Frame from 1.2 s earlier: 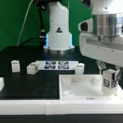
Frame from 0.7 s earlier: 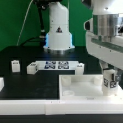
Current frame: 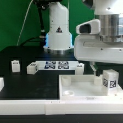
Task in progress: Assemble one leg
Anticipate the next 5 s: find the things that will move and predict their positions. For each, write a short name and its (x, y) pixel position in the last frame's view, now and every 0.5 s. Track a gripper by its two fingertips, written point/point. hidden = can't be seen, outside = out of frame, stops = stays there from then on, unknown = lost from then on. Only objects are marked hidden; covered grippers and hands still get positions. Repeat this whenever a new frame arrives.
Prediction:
gripper: (100, 76)/outside (102, 78)/outside (107, 78)/(117, 76) (104, 77)/(116, 77) (107, 76)/(116, 79) (109, 76)/(116, 79) (100, 76)/outside (101, 79)/outside (103, 79)/(118, 77) (106, 78)/(116, 78) (99, 77)/(110, 79)

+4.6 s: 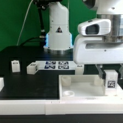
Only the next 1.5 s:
white table leg with tags: (111, 83) (107, 83) (104, 83) (101, 83)
white square tabletop: (90, 88) (87, 87) (84, 87) (81, 86)
gripper: (105, 78)/(116, 78) (98, 77)/(108, 79) (92, 75)/(108, 80) (89, 74)/(111, 81)

